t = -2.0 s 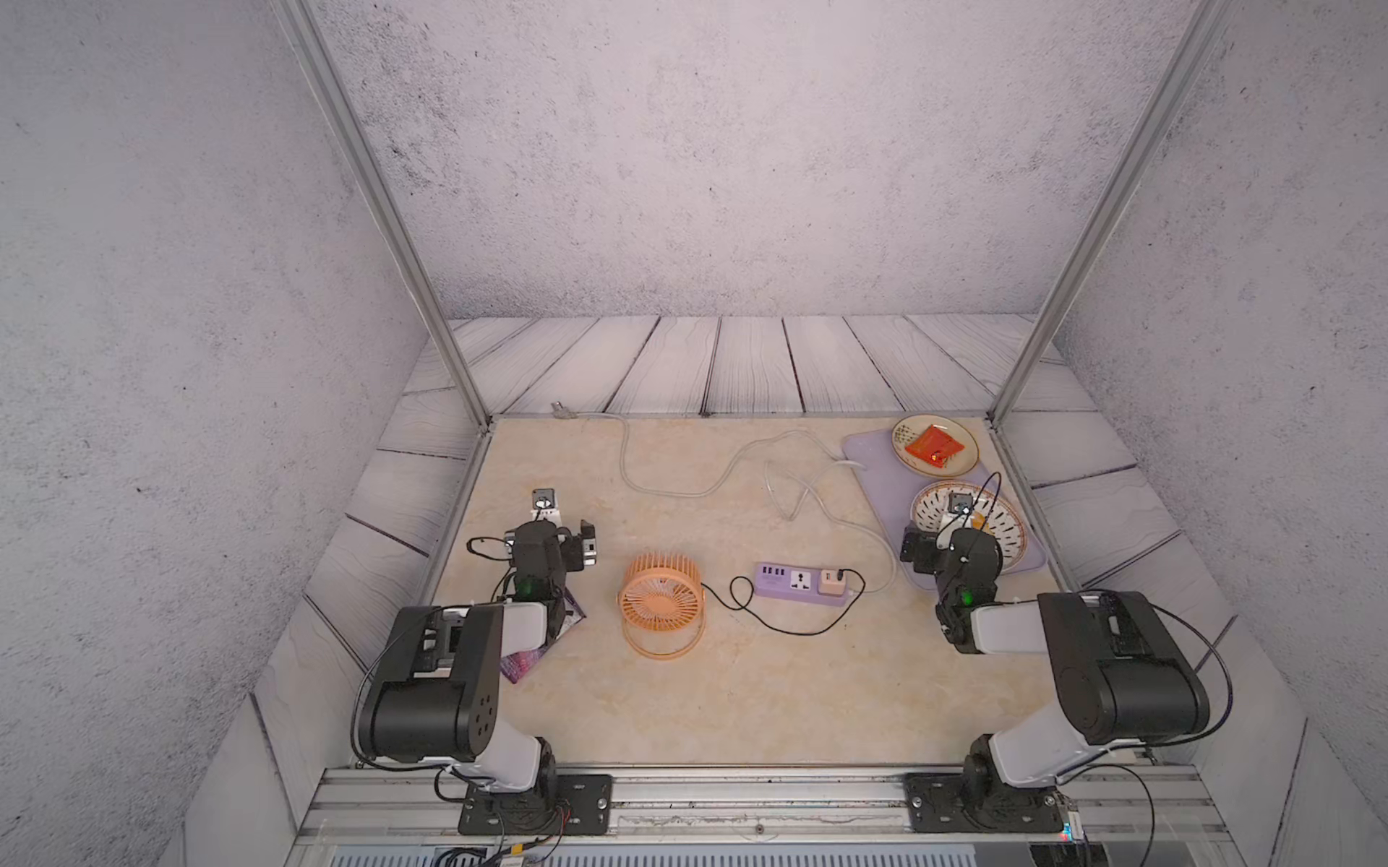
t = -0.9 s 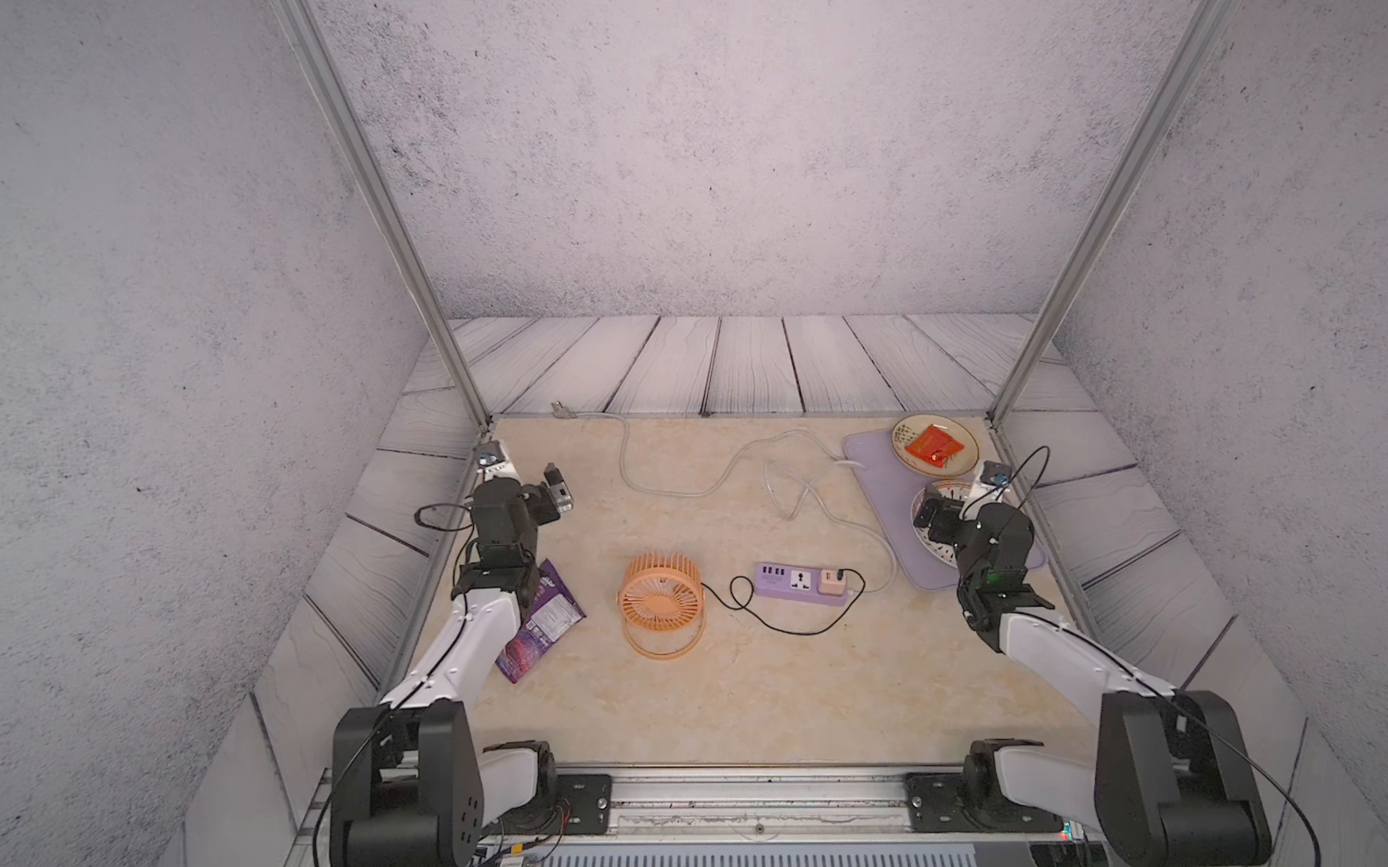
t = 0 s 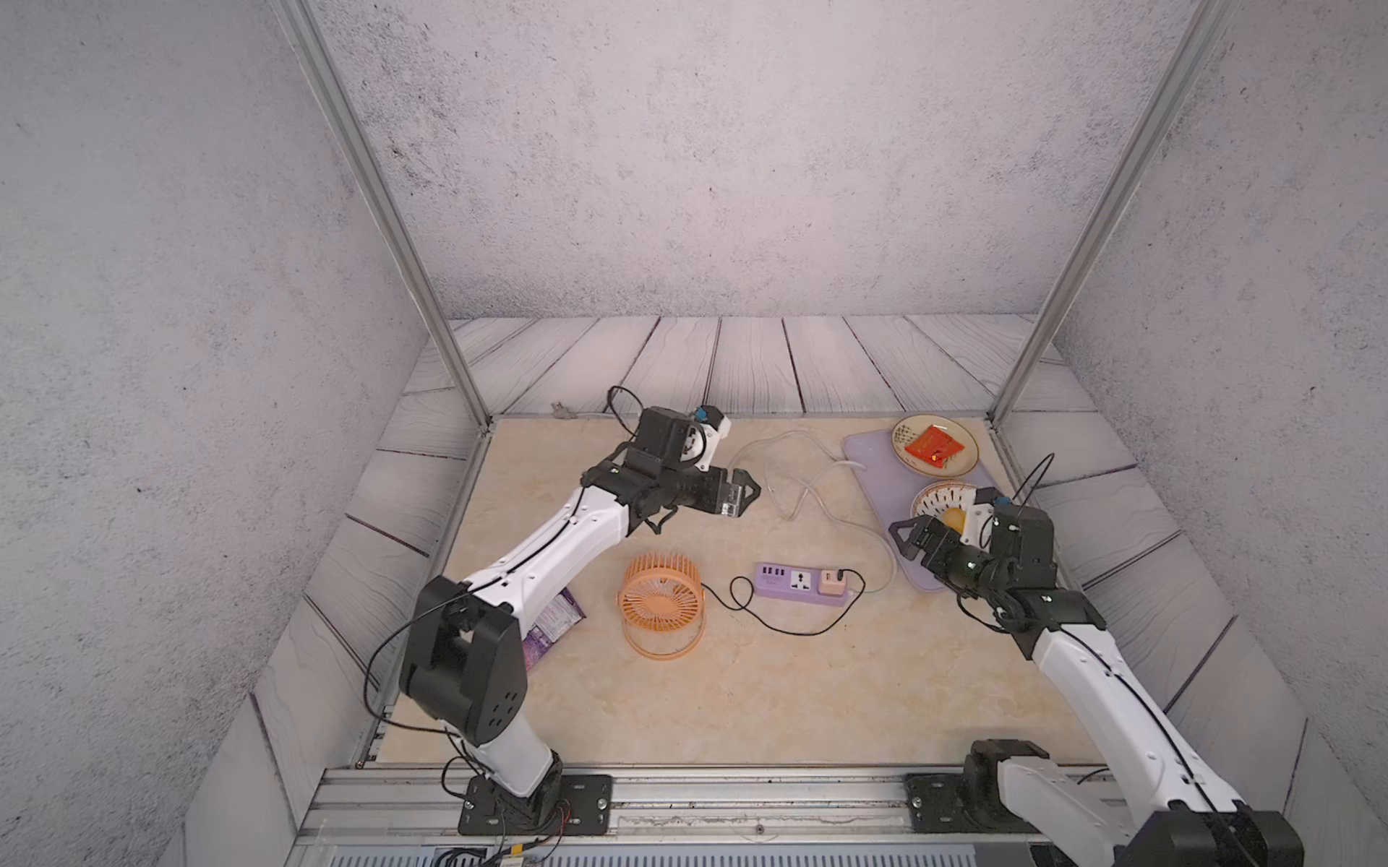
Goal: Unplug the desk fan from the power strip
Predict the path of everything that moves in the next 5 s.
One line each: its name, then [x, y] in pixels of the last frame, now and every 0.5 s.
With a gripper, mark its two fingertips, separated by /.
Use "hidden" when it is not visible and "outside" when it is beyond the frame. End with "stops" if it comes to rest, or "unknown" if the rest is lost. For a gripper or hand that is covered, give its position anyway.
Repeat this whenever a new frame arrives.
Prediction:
left gripper: [755, 486]/[744, 512] [781, 531]/[772, 557] [785, 552]/[777, 578] [792, 577]/[781, 604] [793, 582]/[784, 610] [793, 586]/[786, 615] [789, 585]/[789, 615] [784, 582]/[789, 612] [781, 581]/[788, 610] stops
right gripper: [904, 557]/[894, 527] [911, 579]/[894, 546] [910, 584]/[893, 551] [909, 590]/[891, 560] [908, 593]/[888, 561] [907, 595]/[886, 563] [907, 599]/[885, 566] [905, 602]/[884, 570] [888, 601]/[870, 574] [862, 592]/[850, 566] [848, 577]/[839, 551]

